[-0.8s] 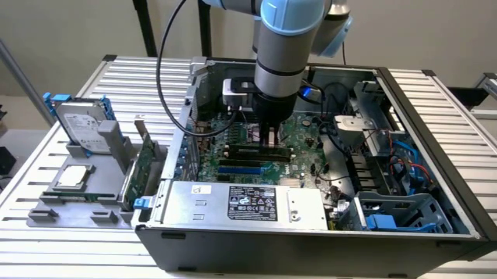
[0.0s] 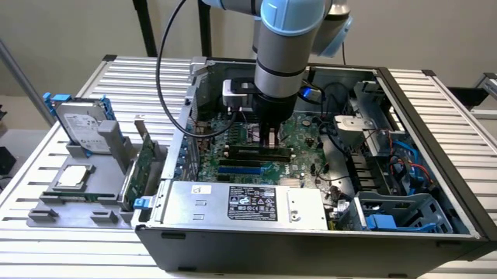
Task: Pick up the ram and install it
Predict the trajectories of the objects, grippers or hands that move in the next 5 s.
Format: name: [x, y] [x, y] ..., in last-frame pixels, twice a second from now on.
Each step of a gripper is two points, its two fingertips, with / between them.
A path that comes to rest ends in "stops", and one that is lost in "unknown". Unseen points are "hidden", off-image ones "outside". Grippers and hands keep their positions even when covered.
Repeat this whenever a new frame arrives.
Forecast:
gripper: [263, 154]/[263, 154] [263, 154]/[263, 154] [263, 154]/[263, 154] [263, 155]/[263, 155] [263, 155]/[263, 155] [263, 154]/[263, 154] [263, 154]/[263, 154] [263, 155]/[263, 155] [263, 156]/[263, 156] [262, 138]/[265, 168] [263, 134]/[265, 164]

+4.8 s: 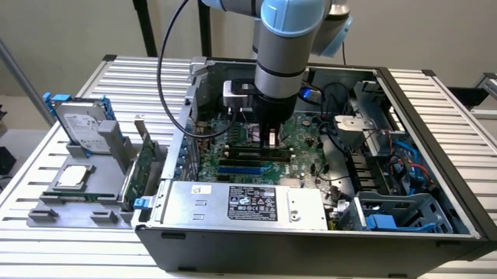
gripper: [262, 136]/[265, 166] [263, 130]/[266, 161] [263, 148]/[263, 148] [263, 148]/[263, 148] [263, 148]/[263, 148] [262, 148]/[262, 148] [262, 149]/[262, 149] [262, 150]/[262, 150] [261, 152]/[261, 152] [261, 153]/[261, 153] [262, 147]/[262, 147]

